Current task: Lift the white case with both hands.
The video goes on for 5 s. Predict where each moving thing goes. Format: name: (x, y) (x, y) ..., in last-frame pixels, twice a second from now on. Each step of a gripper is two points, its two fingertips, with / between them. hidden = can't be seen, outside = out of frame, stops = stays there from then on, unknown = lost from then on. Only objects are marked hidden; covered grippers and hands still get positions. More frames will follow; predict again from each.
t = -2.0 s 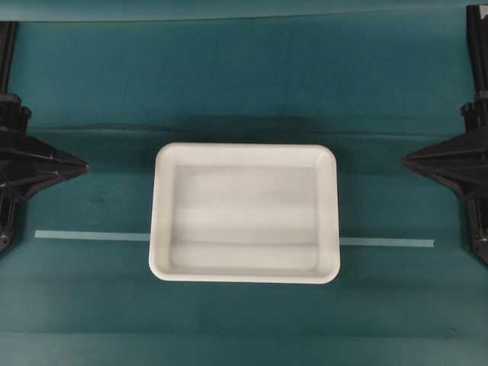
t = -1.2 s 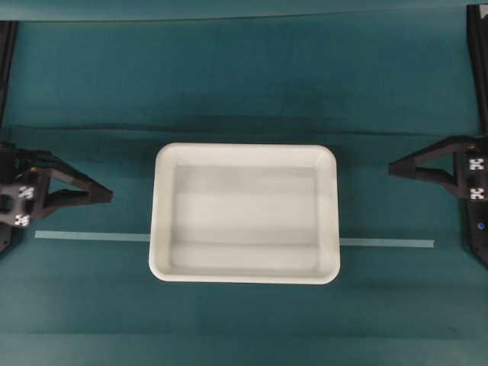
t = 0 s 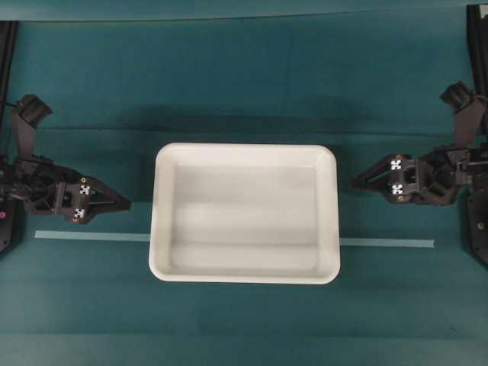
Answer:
white rectangular case: (245, 213) (245, 213) (245, 213) (245, 213) (247, 212) (251, 212) (246, 208) (249, 197) (248, 189) (247, 174) (255, 160)
robot's left gripper: (122, 197)/(141, 208) (140, 196)/(161, 207) (161, 196)/(183, 207) (162, 197)/(184, 208) (172, 205)/(176, 207) (173, 205)/(177, 206) (162, 200)/(166, 201) (148, 186)/(151, 186) (135, 180)/(138, 179) (132, 158)/(136, 157) (129, 140)/(132, 138)
robot's right gripper: (344, 181)/(365, 184) (332, 187)/(358, 189) (316, 190)/(342, 193) (308, 193)/(335, 196) (321, 201)/(329, 202) (326, 199)/(331, 201) (327, 195)/(332, 197) (343, 183)/(347, 186) (348, 172)/(353, 176) (359, 155)/(364, 160) (385, 135)/(390, 140)

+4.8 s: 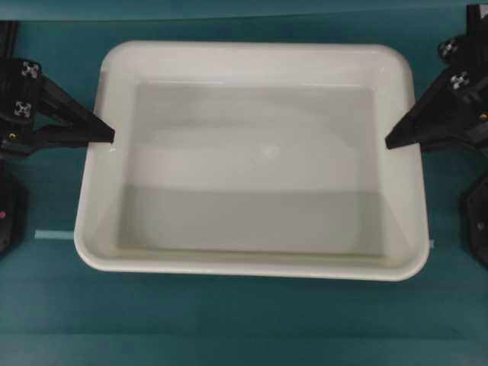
white rectangular case: (254, 161) (257, 158) (250, 178) (246, 197) (245, 206) stops
robot's left gripper: (125, 143)/(128, 141) (130, 139)/(133, 137) (140, 166)/(143, 165) (151, 182)/(155, 181) (150, 195)/(153, 195) (150, 197)/(154, 197) (155, 203)/(158, 203) (151, 203)/(154, 202) (150, 203)/(153, 203) (152, 203)/(156, 203) (134, 205)/(169, 202)
robot's right gripper: (380, 137)/(384, 142) (383, 137)/(388, 142) (356, 160)/(361, 163) (338, 188)/(343, 190) (333, 201)/(338, 202) (325, 201)/(330, 202) (329, 199)/(335, 200) (324, 196)/(329, 197) (323, 197)/(329, 198) (324, 196)/(329, 197) (317, 196)/(351, 201)

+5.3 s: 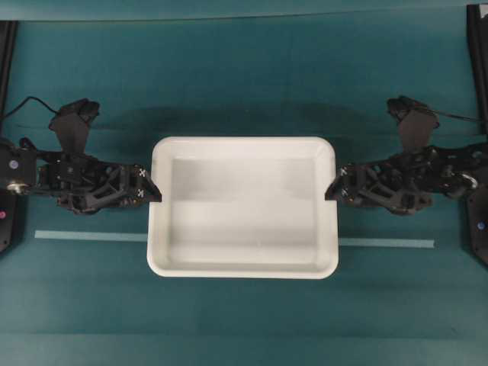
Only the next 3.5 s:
robot's left gripper: (132, 203)/(168, 200) (120, 191)/(153, 188) (115, 171)/(134, 182) (104, 149)/(109, 180) (88, 131)/(84, 174) (57, 113)/(44, 170) (64, 128)/(49, 187) (90, 151)/(76, 207)
robot's right gripper: (321, 194)/(355, 199) (325, 185)/(355, 191) (330, 172)/(349, 161) (378, 165)/(382, 131) (418, 165)/(415, 117) (460, 172)/(452, 110) (458, 175)/(450, 113) (436, 201)/(426, 140)

